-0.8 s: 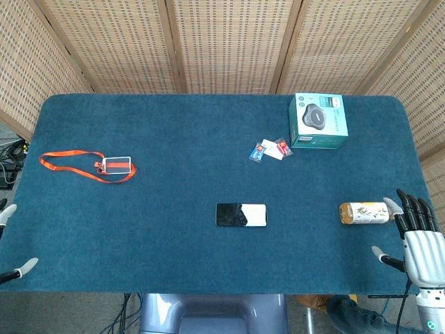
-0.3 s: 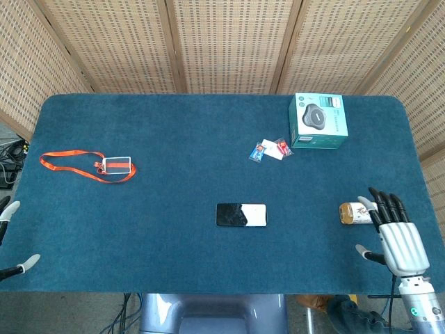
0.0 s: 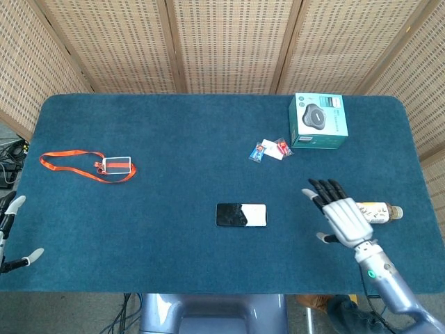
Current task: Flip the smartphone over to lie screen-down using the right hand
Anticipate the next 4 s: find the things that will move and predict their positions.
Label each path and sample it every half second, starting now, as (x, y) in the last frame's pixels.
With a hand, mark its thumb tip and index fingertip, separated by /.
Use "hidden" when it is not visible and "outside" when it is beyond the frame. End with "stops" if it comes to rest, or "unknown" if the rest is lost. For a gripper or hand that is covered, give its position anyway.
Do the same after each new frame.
smartphone with light blue back: (241, 215) (241, 215) (241, 215) (241, 215) (241, 206) (241, 190) (241, 181) stops
left robot hand: (43, 249)/(24, 197) (41, 243)/(20, 191) (40, 240)/(19, 188) (39, 239)/(19, 187) (38, 239)/(17, 187) (37, 239)/(15, 187) (34, 237)/(11, 186) (36, 239)/(15, 187) (45, 246)/(27, 193)
right robot hand: (318, 235)/(302, 190) (266, 231)/(246, 196) (243, 230)/(221, 202) (242, 230)/(221, 205) (244, 217)/(227, 194) (248, 197)/(236, 177) (248, 181)/(238, 160) (268, 181)/(261, 148) (319, 193)/(316, 147)

